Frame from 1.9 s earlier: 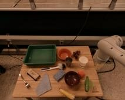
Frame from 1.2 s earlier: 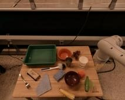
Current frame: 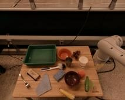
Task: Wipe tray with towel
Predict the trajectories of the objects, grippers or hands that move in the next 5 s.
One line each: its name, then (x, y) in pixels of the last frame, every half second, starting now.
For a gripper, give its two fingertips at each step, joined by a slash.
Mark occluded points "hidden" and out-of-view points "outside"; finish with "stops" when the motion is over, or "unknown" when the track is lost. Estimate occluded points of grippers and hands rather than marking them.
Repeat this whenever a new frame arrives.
robot's right gripper: (96, 71)/(93, 59) (96, 71)/(93, 59) (94, 72)/(90, 60) (79, 73)/(74, 61) (66, 76)/(59, 66) (55, 83)/(47, 75) (51, 88)/(43, 81) (49, 89)/(40, 82) (48, 89)/(39, 83) (46, 88)/(41, 84) (45, 84)/(44, 84)

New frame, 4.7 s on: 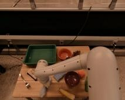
grey towel: (45, 88) (44, 82) (43, 75) (42, 66) (41, 62) (41, 58) (41, 54) (39, 54) (39, 55) (41, 54) (42, 52)
robot's right gripper: (45, 87)/(42, 85) (45, 81)/(44, 80) (45, 77)/(44, 76) (43, 65)/(43, 64) (43, 62)/(43, 61) (43, 60)/(43, 59) (43, 54)/(42, 53) (40, 54)/(40, 54) (41, 56)/(40, 56) (44, 56)/(44, 56) (44, 52)/(43, 52)

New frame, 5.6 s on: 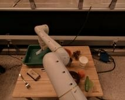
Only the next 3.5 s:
grey towel: (41, 51) (38, 53) (35, 59) (39, 60) (44, 59) (44, 57) (39, 56) (35, 58)
robot's right gripper: (43, 51)/(43, 51) (40, 54)/(40, 53) (37, 58)/(36, 58) (40, 61)/(39, 61) (45, 60)/(45, 60) (45, 57)/(45, 57) (41, 56)/(41, 56) (36, 58)/(35, 58)

